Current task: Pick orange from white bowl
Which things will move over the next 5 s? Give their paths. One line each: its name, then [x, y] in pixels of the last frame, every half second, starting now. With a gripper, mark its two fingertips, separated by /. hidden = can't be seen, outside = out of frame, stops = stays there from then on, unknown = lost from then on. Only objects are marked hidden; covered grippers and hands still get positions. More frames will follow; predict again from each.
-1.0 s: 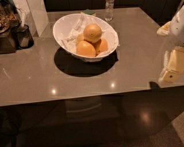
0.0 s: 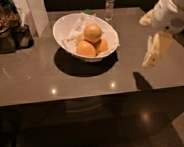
robot gripper: [145, 65]/[140, 22] [122, 50]/[113, 13] [109, 44]/[100, 9] [103, 45]/[93, 12] [97, 46]/[86, 14] [93, 47]/[82, 18] [94, 48]/[82, 22] [92, 47]/[82, 24] [91, 47]/[81, 27] [91, 46]/[82, 28] [91, 46]/[82, 30]

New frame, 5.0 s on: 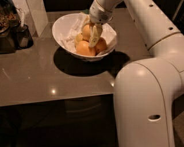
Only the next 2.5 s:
orange: [91, 32] [95, 31] [98, 30] [101, 30] [108, 34] [114, 38]
robot gripper: [91, 46]/[82, 30] [93, 44]/[85, 28] [95, 41]/[88, 26] [97, 40]/[92, 24] [103, 45]/[99, 27] [108, 49]/[105, 29]

